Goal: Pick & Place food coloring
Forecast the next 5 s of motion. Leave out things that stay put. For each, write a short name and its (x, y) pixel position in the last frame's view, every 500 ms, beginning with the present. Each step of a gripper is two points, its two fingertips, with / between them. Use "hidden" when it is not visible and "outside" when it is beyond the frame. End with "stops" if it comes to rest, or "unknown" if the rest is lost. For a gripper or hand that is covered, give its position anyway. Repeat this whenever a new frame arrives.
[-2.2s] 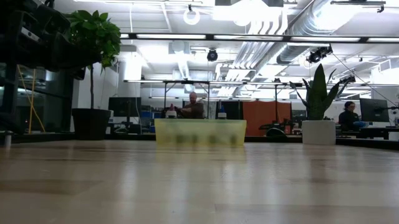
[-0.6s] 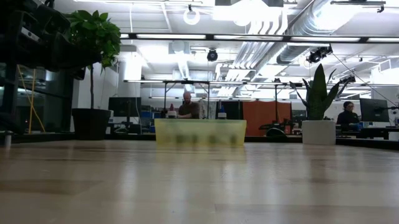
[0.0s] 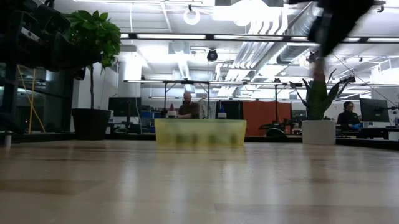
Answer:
pale food coloring bottle: (320, 61) (251, 56) (213, 104) (217, 120) (224, 126) hidden hidden hidden hidden hidden hidden
robot's right gripper: (323, 63)/(321, 66) (258, 56)/(258, 57) (223, 88)/(224, 89) (225, 107)/(228, 107) (234, 110)/(236, 110) (235, 122)/(238, 122) (238, 125)/(241, 125) (237, 125)/(242, 125) (235, 112)/(240, 113) (242, 69)/(245, 71) (290, 14)/(281, 23)

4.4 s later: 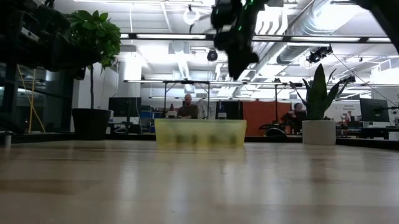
robot's right gripper: (239, 79)/(242, 81) (277, 25)/(272, 31) outside/(378, 48) outside outside outside outside outside outside outside outside/(365, 2)

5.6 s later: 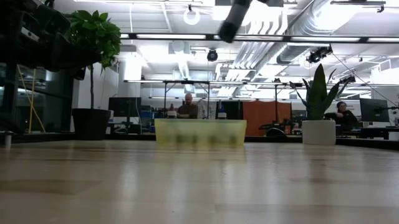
black-capped food coloring bottle: (235, 18) (220, 57) (205, 95) (204, 117) (208, 122) stops
robot's right gripper: (251, 2)/(248, 8) (211, 40)/(214, 42) (207, 84)/(212, 85) (212, 102)/(217, 104) (215, 107)/(220, 108) (214, 108)/(219, 109) (212, 107)/(217, 108) (215, 73)/(219, 76) (235, 33)/(235, 39) (287, 21)/(287, 21) (315, 26)/(315, 26)

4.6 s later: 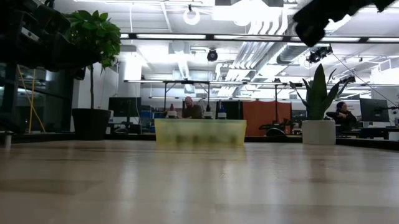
robot's right gripper: (293, 21)/(293, 21) (316, 29)/(316, 29) (321, 15)/(321, 15) (326, 16)/(326, 16) (324, 31)/(324, 31) (317, 52)/(317, 52) (314, 58)/(314, 58) stops

